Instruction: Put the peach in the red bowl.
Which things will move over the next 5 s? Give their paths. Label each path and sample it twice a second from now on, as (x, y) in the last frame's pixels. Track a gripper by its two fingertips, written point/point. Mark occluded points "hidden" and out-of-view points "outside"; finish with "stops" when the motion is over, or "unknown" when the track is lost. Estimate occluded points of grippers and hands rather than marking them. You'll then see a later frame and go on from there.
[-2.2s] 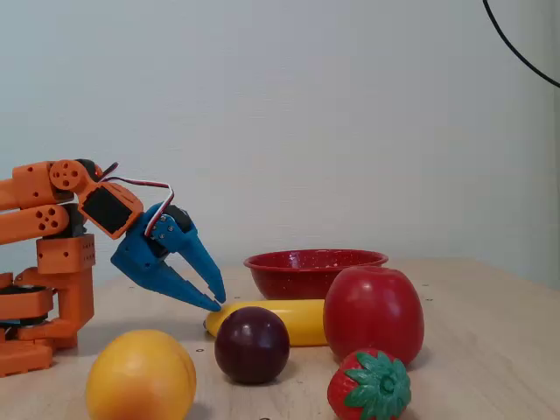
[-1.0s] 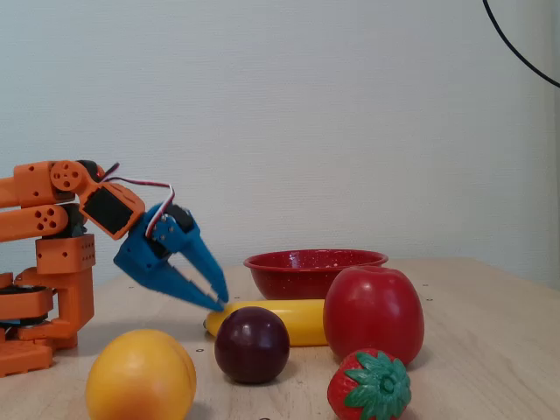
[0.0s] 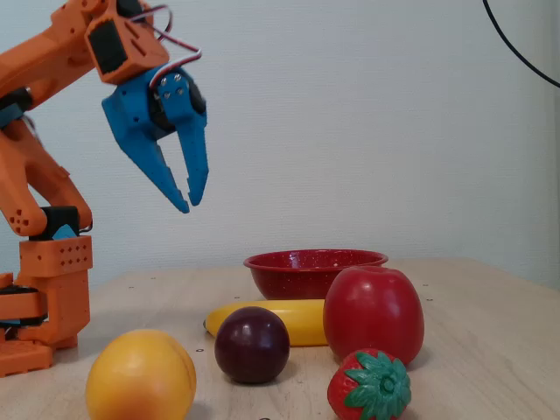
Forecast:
blue robot gripper: (186, 211)/(195, 204) (161, 273)/(174, 269) (107, 324)/(198, 291) (60, 350)/(229, 289) (52, 386)/(222, 320) (57, 418)/(230, 347) (62, 418)/(240, 359) (63, 418)/(241, 364) (64, 418)/(241, 367) (64, 418)/(236, 376) (69, 418)/(229, 386)

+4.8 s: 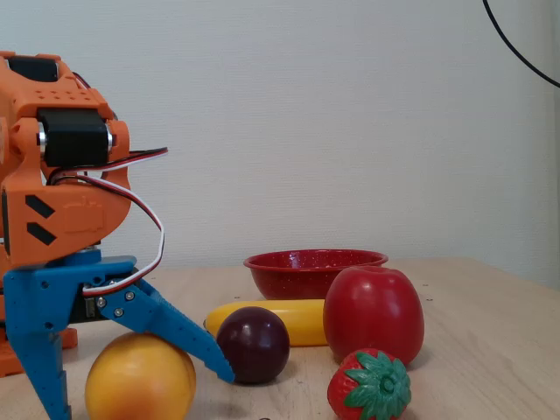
yellow-orange peach: (140, 381) (137, 381) (139, 381) (141, 381) (137, 374) (126, 308) (219, 144) (260, 179) (301, 214) (310, 241) (307, 266)
blue robot gripper: (64, 418)/(232, 381) (74, 418)/(225, 391) (80, 418)/(219, 393) (84, 418)/(216, 394) (80, 413)/(212, 387) (72, 343)/(197, 318) (180, 181)/(282, 144) (228, 209)/(310, 180) (276, 237)/(338, 216) (289, 243)/(345, 225) (290, 241)/(343, 224)

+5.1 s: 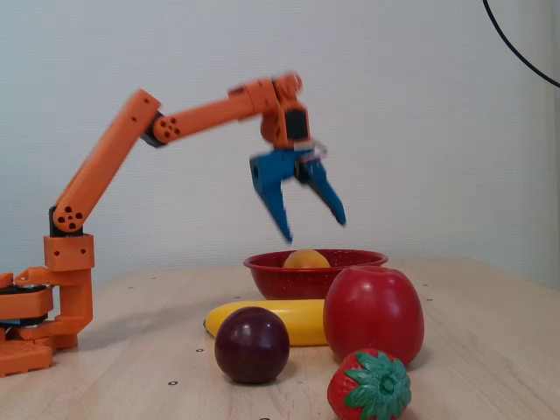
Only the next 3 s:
blue robot gripper: (290, 241)/(343, 224) (286, 188)/(294, 183) (234, 207)/(243, 201) (214, 257)/(220, 249) (213, 290)/(218, 281) (216, 303)/(220, 295) (217, 311)/(221, 304)

